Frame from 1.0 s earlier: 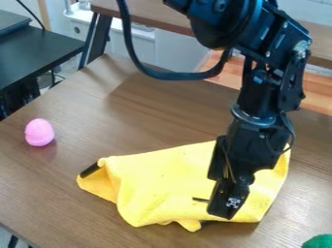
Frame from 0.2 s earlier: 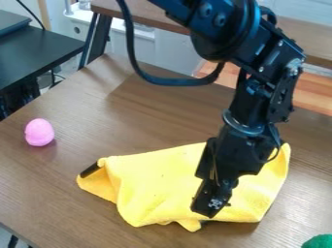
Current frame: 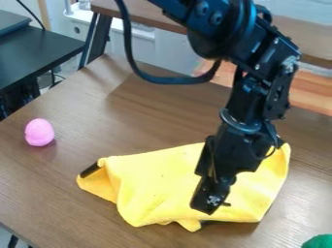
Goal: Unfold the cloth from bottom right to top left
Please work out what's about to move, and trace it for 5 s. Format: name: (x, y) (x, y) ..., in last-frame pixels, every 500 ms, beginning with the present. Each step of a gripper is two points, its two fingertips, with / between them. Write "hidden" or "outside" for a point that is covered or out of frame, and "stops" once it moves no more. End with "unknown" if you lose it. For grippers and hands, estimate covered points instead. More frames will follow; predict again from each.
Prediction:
yellow cloth with black tabs: (190, 182) (190, 182) (190, 182) (191, 184) (193, 185) (191, 184) (188, 181) (183, 170) (179, 163) (177, 159) (175, 154)
black robot gripper: (200, 211)/(210, 179) (209, 224)/(219, 193) (222, 233)/(228, 203) (220, 225)/(224, 205) (218, 216)/(221, 207) (211, 188)/(213, 183) (200, 147)/(201, 143) (184, 127)/(186, 123) (169, 114)/(171, 111) (158, 104)/(160, 101) (153, 93)/(155, 90)

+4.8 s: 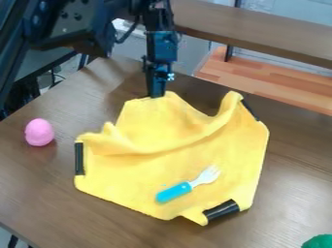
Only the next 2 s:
yellow cloth with black tabs: (176, 156) (174, 152) (172, 150) stops
black robot gripper: (156, 97)/(158, 94) (148, 86)/(150, 83) (143, 78)/(145, 76) (144, 76)/(151, 77) (145, 67)/(161, 83)

